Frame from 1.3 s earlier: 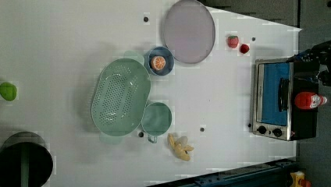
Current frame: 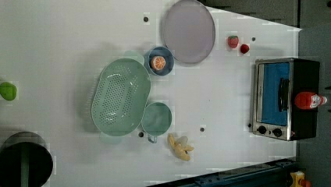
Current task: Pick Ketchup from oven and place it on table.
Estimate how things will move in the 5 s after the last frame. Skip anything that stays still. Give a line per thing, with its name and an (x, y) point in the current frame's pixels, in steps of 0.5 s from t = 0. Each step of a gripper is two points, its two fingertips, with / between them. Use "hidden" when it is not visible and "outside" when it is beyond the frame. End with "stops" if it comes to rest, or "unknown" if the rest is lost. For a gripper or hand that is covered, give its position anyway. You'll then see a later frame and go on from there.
red ketchup bottle: (309, 101) (310, 99) (311, 97) (321, 96) (329, 84) (306, 66) (271, 71) (240, 86) (224, 90) (224, 87) (224, 87)
black robot gripper: outside outside (309, 86)/(311, 106) (312, 85)/(314, 105) outside (276, 61)/(291, 78) (262, 71)/(275, 86) (230, 86)/(242, 100) (214, 87)/(225, 102) (239, 67)/(251, 86) outside

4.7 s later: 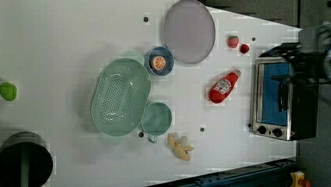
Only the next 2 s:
black robot gripper: (259, 56)/(271, 77) outside outside (296, 65)/(310, 91) (299, 65)/(312, 90)

